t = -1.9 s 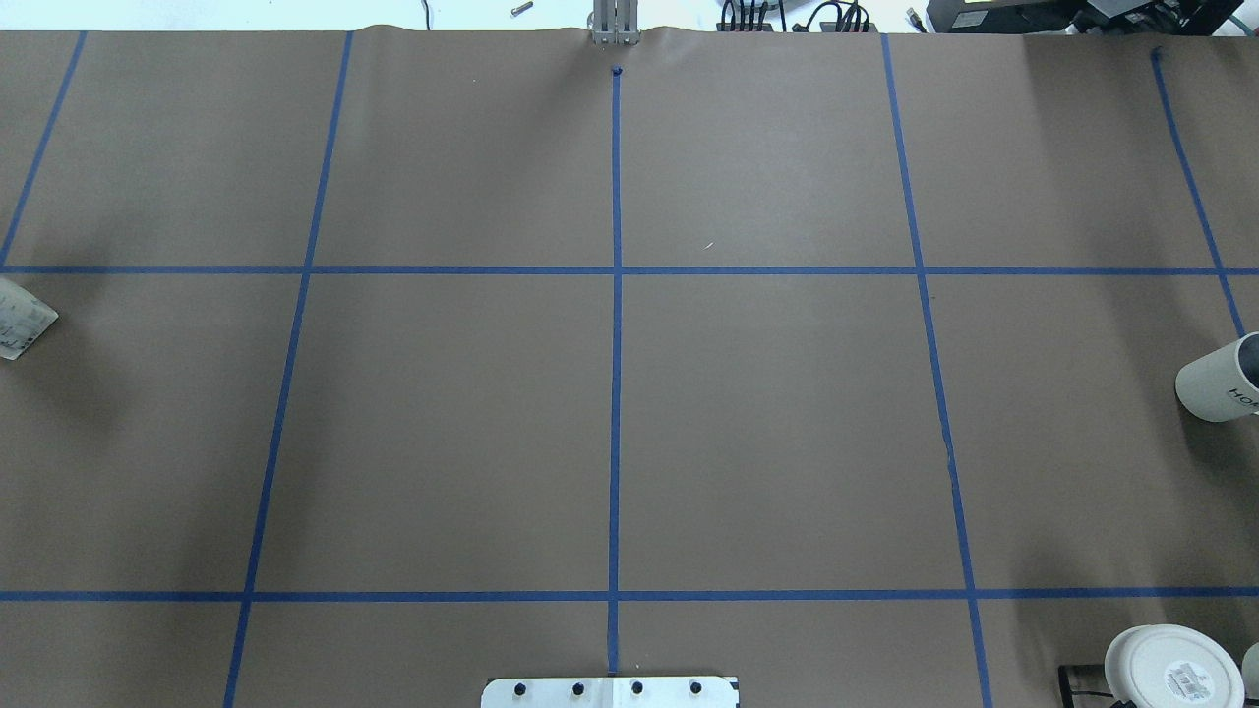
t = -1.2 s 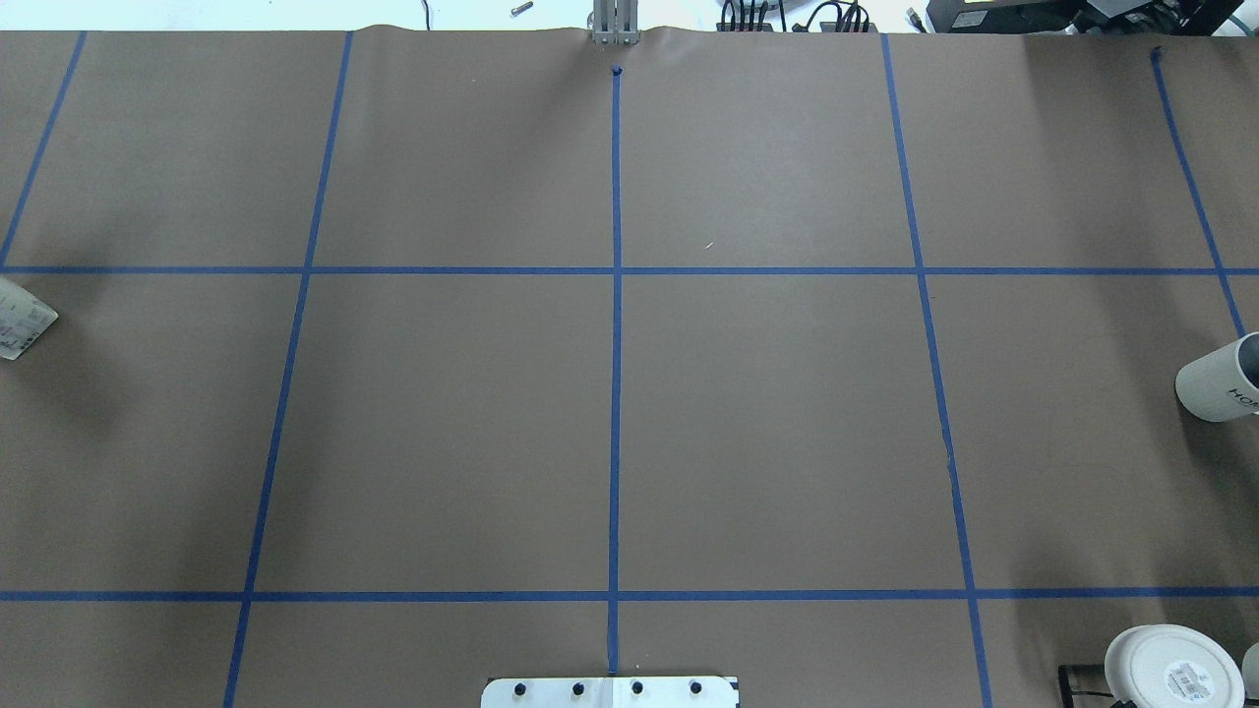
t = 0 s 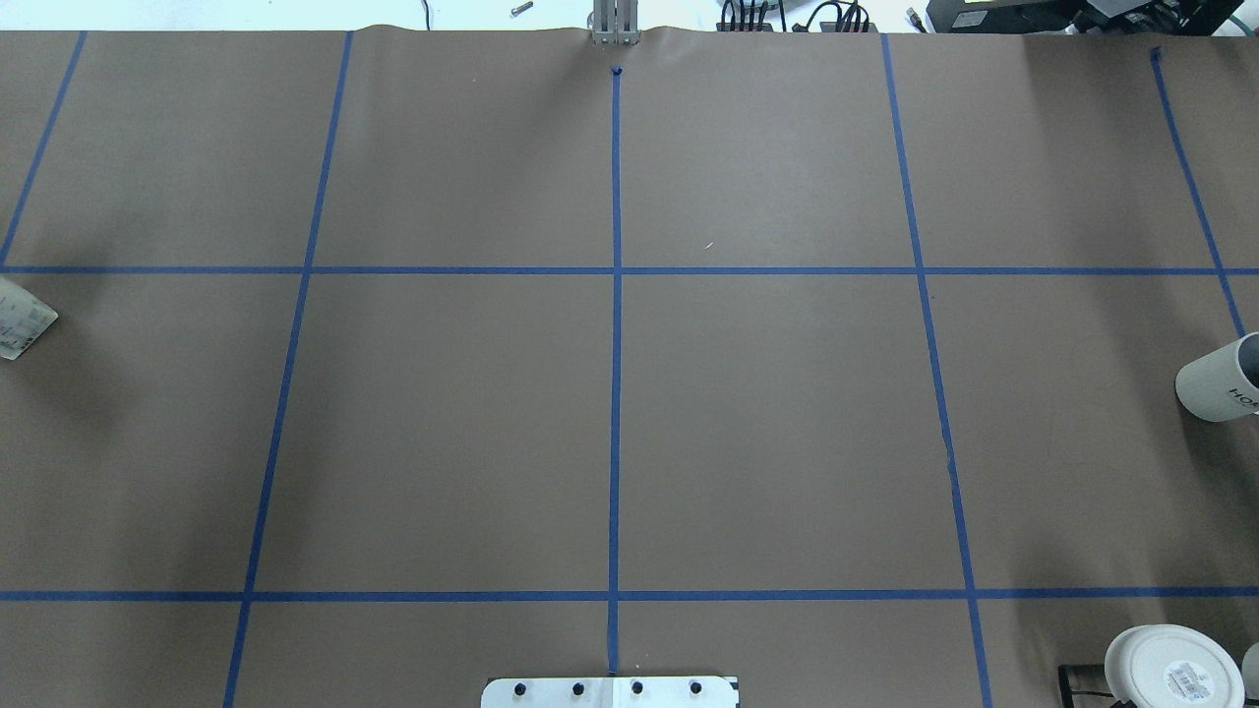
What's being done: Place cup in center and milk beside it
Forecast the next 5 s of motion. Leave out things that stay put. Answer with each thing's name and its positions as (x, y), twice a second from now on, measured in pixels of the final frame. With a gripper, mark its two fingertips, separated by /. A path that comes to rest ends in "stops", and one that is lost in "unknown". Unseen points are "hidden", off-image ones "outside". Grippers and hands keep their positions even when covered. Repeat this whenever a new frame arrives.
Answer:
white mug: (1224, 378) (1224, 378) (1224, 378) (1224, 378) (1224, 378) (1224, 378) (1203, 339) (1097, 206) (831, 176) (681, 224) (635, 265)
robot's right gripper: outside outside outside outside outside outside (1257, 338)/outside (1148, 189)/(1150, 189) (863, 148)/(866, 148) (703, 215)/(707, 215) (663, 255)/(666, 255)

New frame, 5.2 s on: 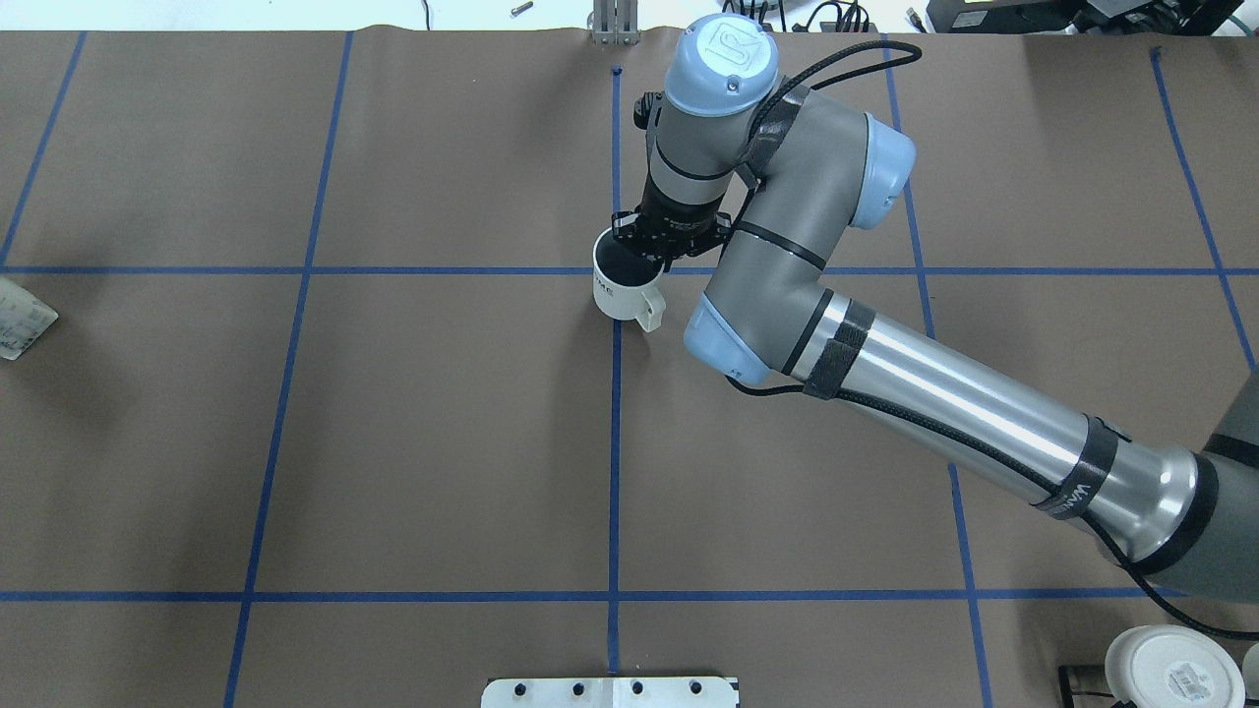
robot's right gripper: (660, 262)/(663, 262) (640, 252)/(681, 252) (682, 196)/(757, 201) (791, 172)/(871, 175) (815, 172)/(897, 173) stops

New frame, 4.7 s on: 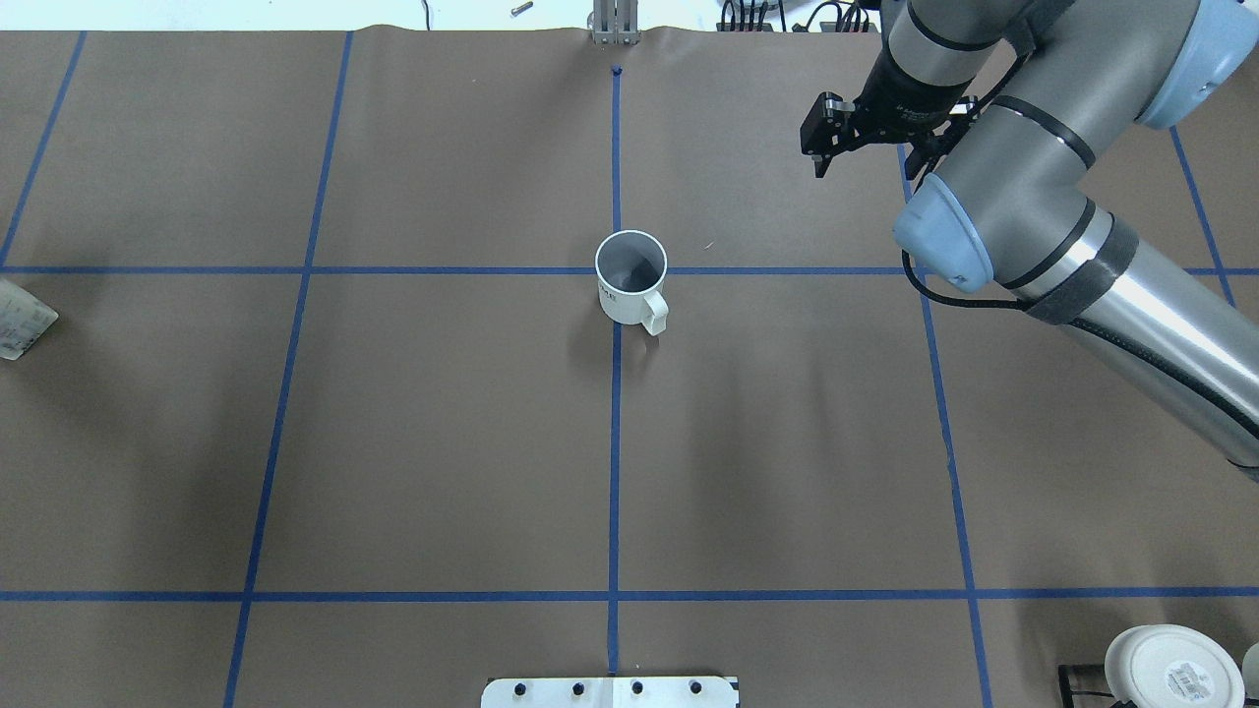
blue and white milk carton: (12, 313) (16, 304) (30, 255) (175, 197) (345, 192) (510, 209) (565, 233) stops
robot's left gripper: outside outside outside (90, 122)/(125, 127) (337, 154)/(374, 154) (503, 163)/(539, 159) (538, 189)/(574, 185) (519, 186)/(595, 177) (395, 115)/(479, 111) (161, 71)/(243, 84) outside/(68, 156)
robot's right gripper: (822, 170)/(904, 172) (824, 172)/(906, 174) (823, 173)/(906, 176) (831, 183)/(914, 186) (842, 191)/(924, 194) (846, 194)/(928, 197) (846, 194)/(928, 196) (849, 200)/(931, 202) (875, 217)/(957, 218) (1050, 180)/(1135, 172) (1224, 170)/outside

